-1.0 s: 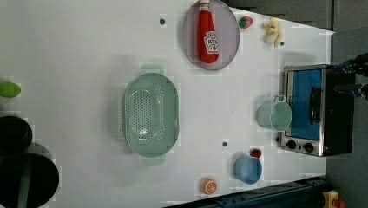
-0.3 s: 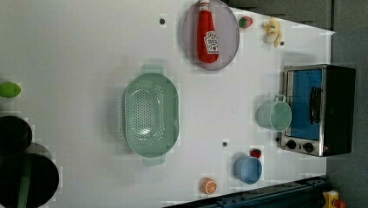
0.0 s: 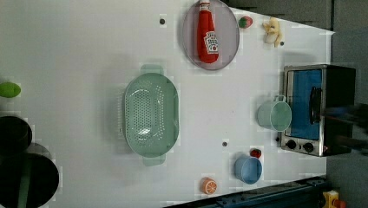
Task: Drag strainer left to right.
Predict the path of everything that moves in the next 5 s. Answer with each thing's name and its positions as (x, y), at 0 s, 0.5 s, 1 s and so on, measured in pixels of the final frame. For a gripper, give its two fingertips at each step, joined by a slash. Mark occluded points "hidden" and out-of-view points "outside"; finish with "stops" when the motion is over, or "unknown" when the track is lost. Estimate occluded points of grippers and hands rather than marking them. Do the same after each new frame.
green oval strainer: (150, 115) (150, 115) (150, 115) (150, 115) (151, 116) (155, 116) (170, 114) (197, 109) (219, 108) (232, 109) (245, 109)
black two-finger gripper: (321, 113)/(333, 140) (193, 127)/(215, 152) (159, 121)/(170, 153) (146, 120)/(153, 149) (153, 114)/(158, 142) (161, 109)/(164, 136) (175, 107)/(177, 132) (200, 101)/(201, 125) (220, 99)/(221, 122) (233, 100)/(235, 123) (245, 100)/(247, 122)

